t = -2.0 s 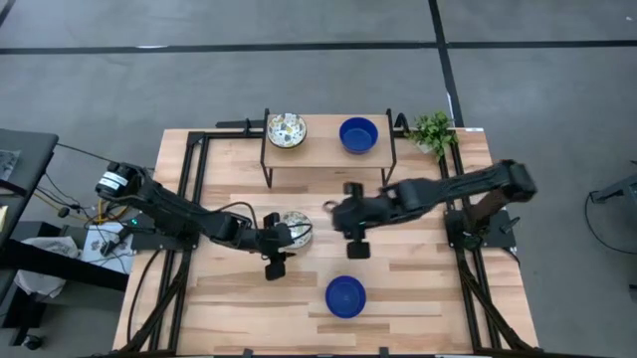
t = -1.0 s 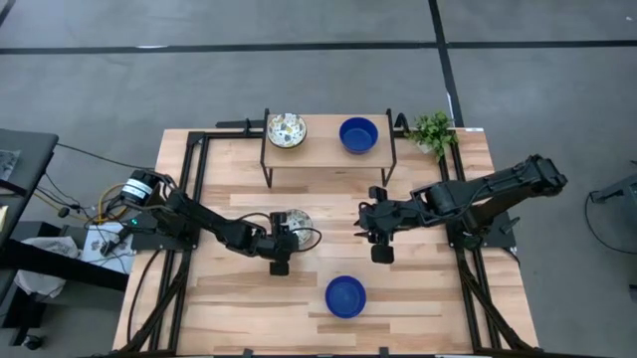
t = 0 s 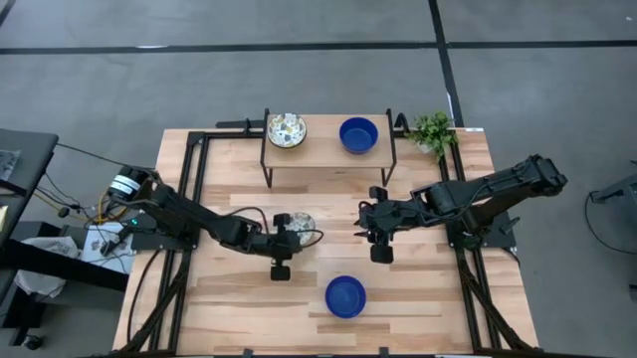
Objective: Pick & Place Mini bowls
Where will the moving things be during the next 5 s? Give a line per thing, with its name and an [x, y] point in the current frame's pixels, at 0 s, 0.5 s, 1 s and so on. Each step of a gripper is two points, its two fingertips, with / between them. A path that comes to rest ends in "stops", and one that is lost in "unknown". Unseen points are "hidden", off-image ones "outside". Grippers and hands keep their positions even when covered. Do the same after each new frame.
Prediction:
white patterned mini bowl: [298, 230] [296, 221] [294, 185] [286, 124] stops
robot's left gripper: [301, 248]/[301, 249] [302, 240]/[302, 241] [302, 205]/[303, 206] [299, 143]/[299, 144] [300, 136]/[301, 139] [299, 135]/[300, 137] [298, 134]/[300, 137] [297, 133]/[299, 138] [296, 133]/[298, 138] [296, 134]/[298, 140] [294, 131]/[300, 143]

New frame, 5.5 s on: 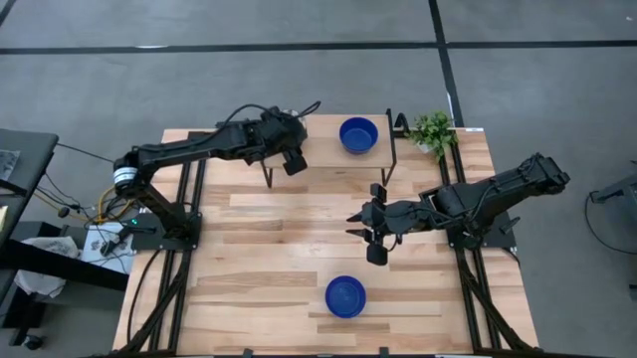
robot's left gripper: [295, 131]/[301, 143] [292, 133]/[298, 145] [284, 183]/[287, 194] [277, 232]/[277, 243] [274, 249]/[272, 259] stops
robot's right gripper: [346, 231]/[347, 222] [345, 225]/[346, 216] [338, 228]/[338, 219] [343, 225]/[346, 218] [350, 261]/[353, 254] [346, 291]/[349, 284] [347, 292]/[349, 285] [339, 289]/[340, 281] [346, 280]/[347, 272] stops

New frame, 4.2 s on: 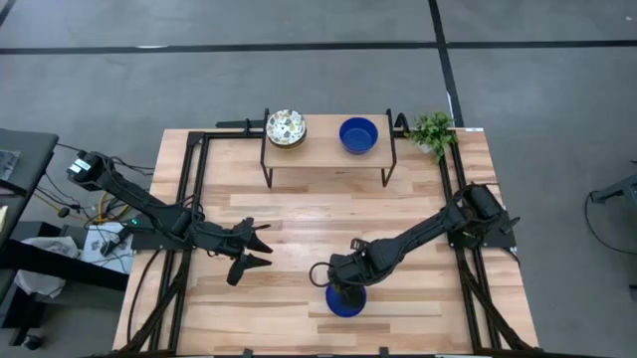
blue mini bowl: [345, 296] [345, 296] [344, 296] [341, 288] [344, 251] [347, 197] [349, 139] [351, 122] stops
robot's right gripper: [347, 281]/[348, 274] [344, 279]/[346, 272] [346, 277]/[346, 277] [344, 276]/[344, 276] [347, 244]/[347, 244] [361, 187]/[361, 187] [372, 122]/[372, 122] [369, 113]/[369, 113] [371, 112]/[371, 112] [371, 112]/[371, 112] [372, 117]/[372, 117]

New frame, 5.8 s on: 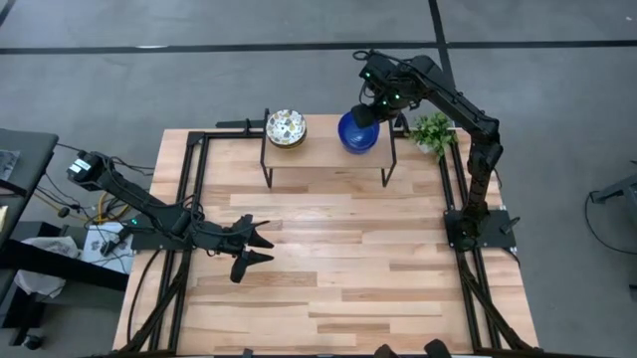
robot's right gripper: [376, 120]/[376, 120] [378, 121]/[378, 121] [376, 124]/[376, 124] [375, 125]/[376, 124] [373, 125]/[377, 123] [396, 92]/[400, 90] [409, 80]/[412, 77] [404, 91]/[407, 88] [399, 96]/[402, 92] [409, 90]/[413, 87] [380, 153]/[383, 149]

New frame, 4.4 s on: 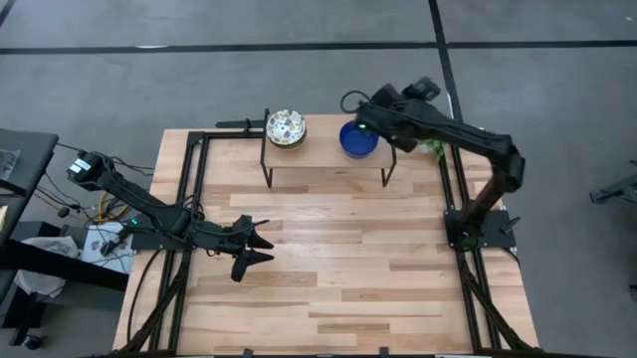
robot's left gripper: [274, 249]/[273, 258] [274, 249]/[273, 258] [275, 248]/[274, 258] [263, 234]/[258, 247] [247, 214]/[243, 227] [236, 208]/[233, 221] [237, 209]/[233, 221] [254, 222]/[251, 234] [266, 237]/[262, 249] [253, 231]/[249, 242] [248, 231]/[244, 240]
robot's right gripper: [407, 89]/[410, 86] [393, 130]/[397, 127] [343, 239]/[341, 232] [354, 228]/[352, 222] [369, 227]/[366, 221] [404, 213]/[402, 207] [427, 207]/[425, 203] [418, 210]/[416, 206] [409, 215]/[407, 212] stops

